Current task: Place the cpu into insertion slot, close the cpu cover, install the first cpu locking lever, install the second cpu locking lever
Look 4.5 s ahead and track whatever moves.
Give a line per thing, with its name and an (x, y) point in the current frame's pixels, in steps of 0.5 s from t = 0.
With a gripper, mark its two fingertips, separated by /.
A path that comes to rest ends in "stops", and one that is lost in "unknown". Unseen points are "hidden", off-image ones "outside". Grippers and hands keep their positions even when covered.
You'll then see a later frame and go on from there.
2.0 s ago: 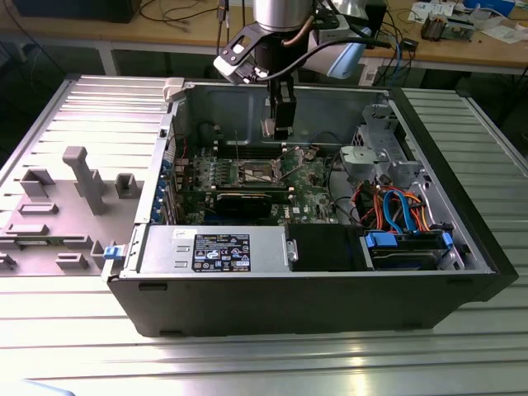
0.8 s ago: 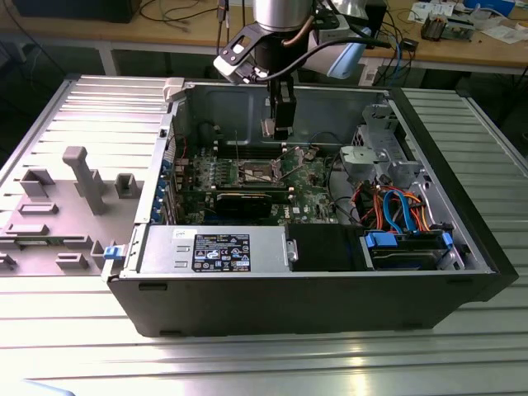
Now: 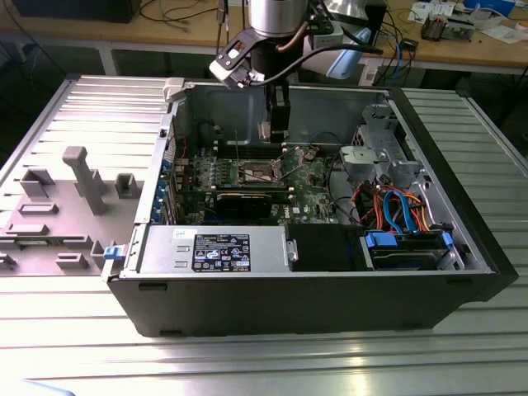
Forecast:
silver CPU chip: (273, 131) (272, 134) (271, 138) (271, 141) (270, 144) (270, 148) (268, 149) (265, 151) (262, 152) (262, 154)
gripper: (276, 141)/(274, 124) (275, 144)/(272, 128) (274, 147)/(272, 131) (273, 151)/(271, 134) (273, 155)/(271, 138) (272, 158)/(270, 141) (271, 161)/(270, 145) (268, 160)/(267, 144) (264, 161)/(263, 145) (263, 164)/(262, 148)

